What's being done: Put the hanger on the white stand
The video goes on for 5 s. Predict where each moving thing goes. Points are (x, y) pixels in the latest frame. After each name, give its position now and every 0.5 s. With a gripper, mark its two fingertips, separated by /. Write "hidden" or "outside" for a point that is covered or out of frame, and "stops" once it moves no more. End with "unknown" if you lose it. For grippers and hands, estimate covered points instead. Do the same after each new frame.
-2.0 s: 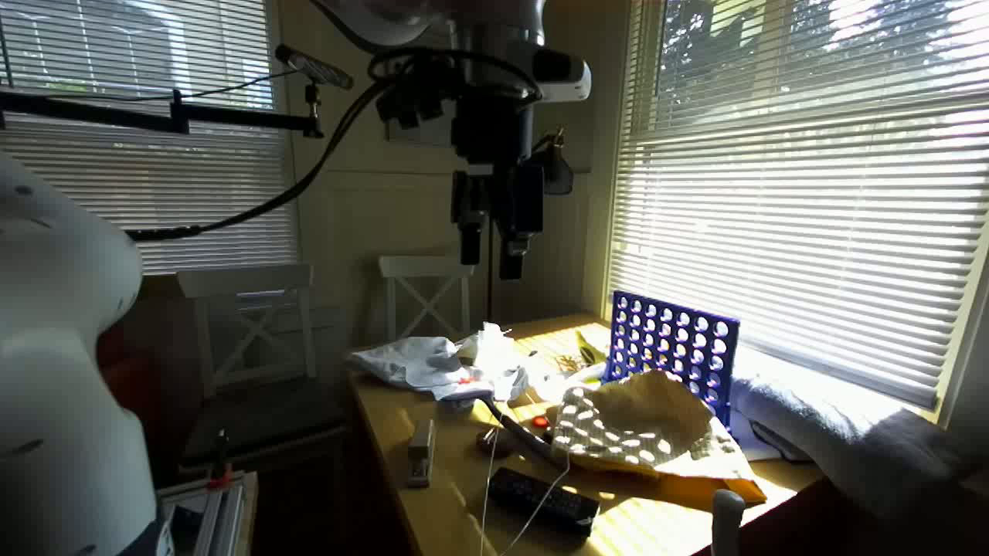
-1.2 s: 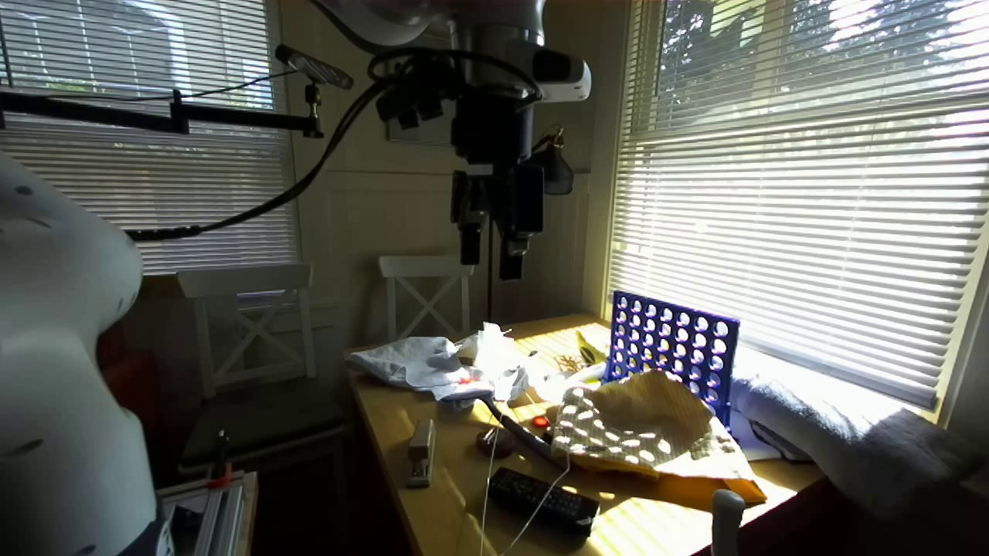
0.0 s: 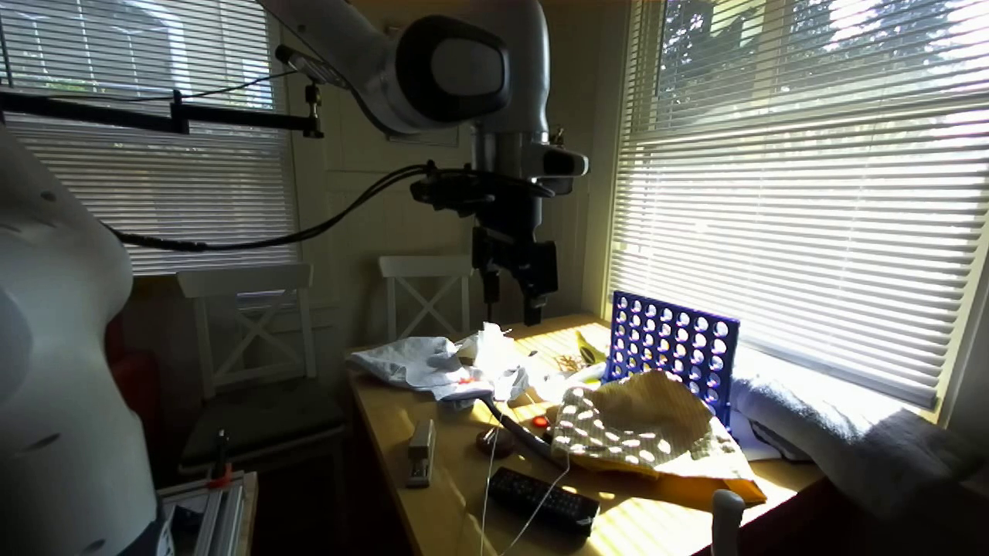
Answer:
black two-finger gripper: (491, 303)/(533, 324) (493, 334)/(534, 360) (502, 340)/(542, 368) (520, 365)/(553, 394) (537, 390)/(562, 421) (541, 418)/(562, 455) (547, 415)/(561, 450) (551, 410)/(563, 442) (561, 411)/(570, 441) (578, 422)/(589, 453) (578, 452)/(590, 484)

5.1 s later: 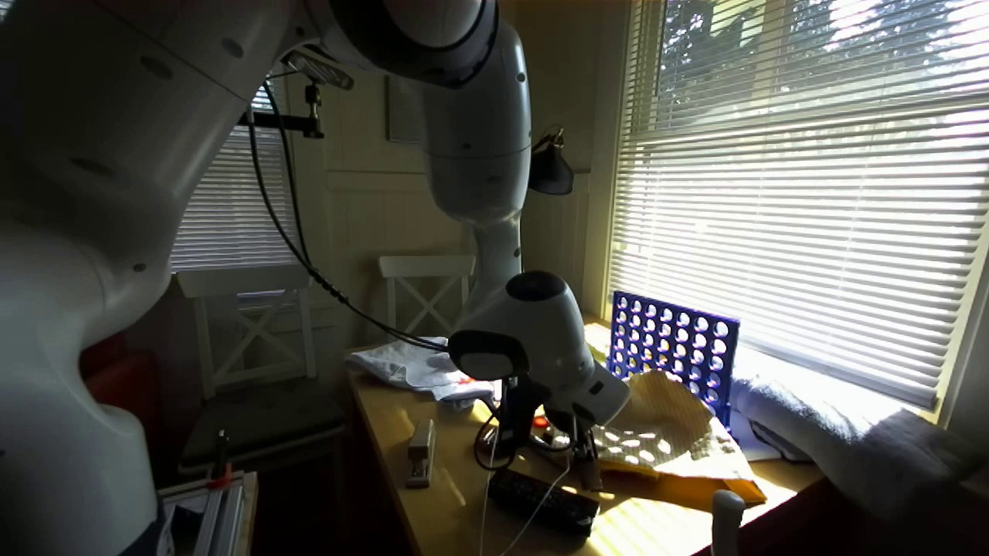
wire hanger: (522, 476) (522, 476) (521, 477) (521, 476) (520, 470) (518, 463) (518, 461) (516, 457) (518, 444) (529, 418) (553, 392)
black two-finger gripper: (578, 456)/(590, 488) (574, 460)/(586, 494) (571, 461)/(584, 495) (568, 456)/(580, 487) (567, 448)/(577, 472) (567, 450)/(574, 468) (566, 460)/(572, 476) (561, 467)/(565, 476) (559, 461)/(562, 468) (564, 431)/(567, 437) (581, 402)/(584, 406)

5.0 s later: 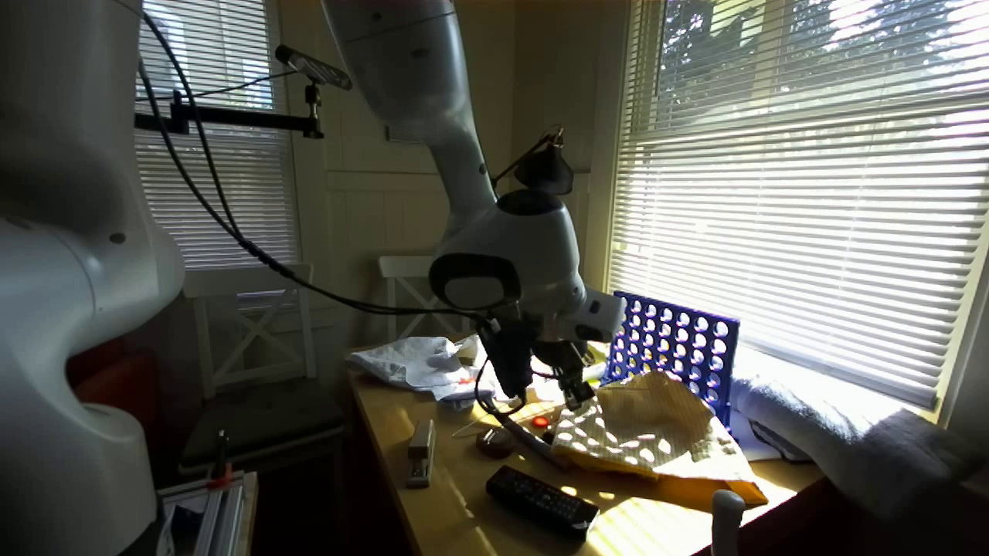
wire hanger: (553, 392) (586, 365) (620, 323) (650, 284) (682, 242) (716, 185) (741, 149) (724, 129) (734, 105) (747, 77) (743, 63)
black two-finger gripper: (581, 402)/(584, 406) (609, 368)/(612, 373) (635, 327)/(638, 332) (660, 285)/(664, 290) (686, 240)/(691, 245) (719, 179)/(723, 184) (737, 136)/(741, 140) (715, 110)/(720, 114) (715, 71)/(720, 75) (720, 30)/(725, 35) (707, 13)/(711, 17)

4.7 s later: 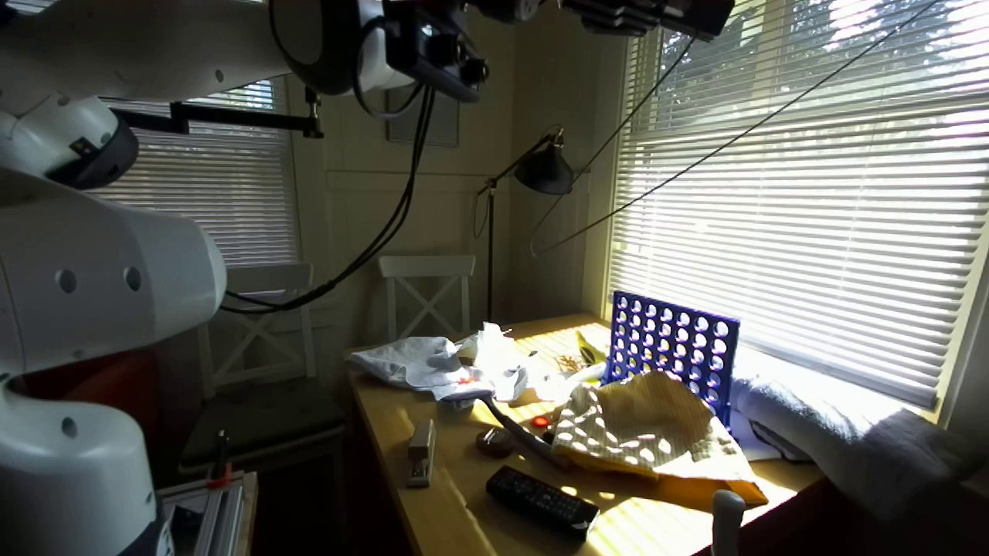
wire hanger: (749, 69) (739, 59) (746, 72) (754, 88) (762, 111) (784, 131) (821, 165) (826, 171) (815, 163) (815, 168) (809, 175)
black two-finger gripper: (720, 19)/(725, 23) (700, 10)/(704, 14) (708, 16)/(712, 21) (714, 32)/(719, 37) (714, 71)/(720, 75) (732, 82)/(738, 85) (747, 98)/(754, 101) (729, 108)/(737, 111) (709, 113)/(717, 116) (705, 118)/(713, 121) (684, 127)/(690, 130)

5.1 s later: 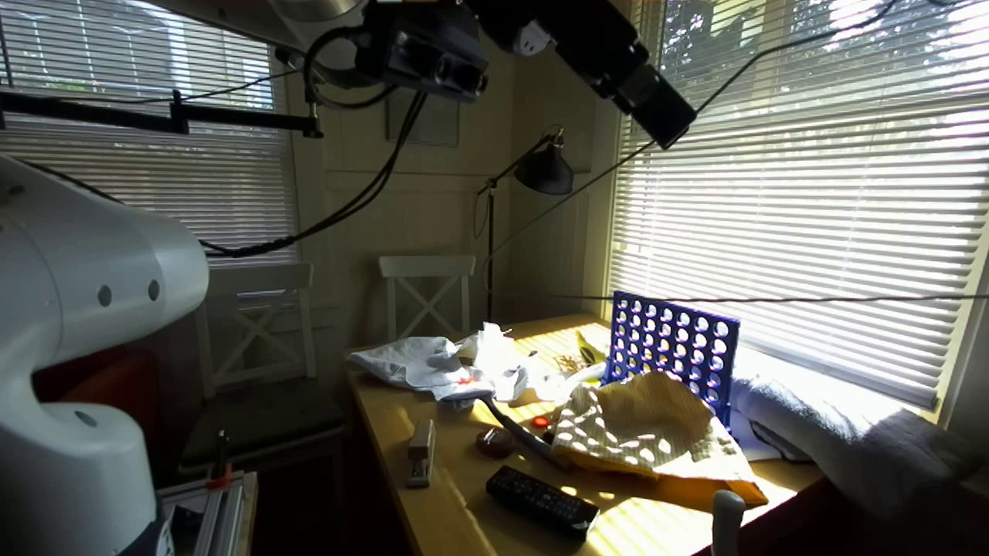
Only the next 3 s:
wire hanger: (807, 176) (803, 181) (800, 181) (789, 177) (771, 187) (761, 191) (773, 236)
black two-finger gripper: (677, 130)/(683, 133) (656, 151)/(664, 148) (647, 151)/(654, 147) (650, 135)/(659, 130) (658, 170)/(667, 167) (663, 240)/(671, 237) (646, 290)/(654, 287)

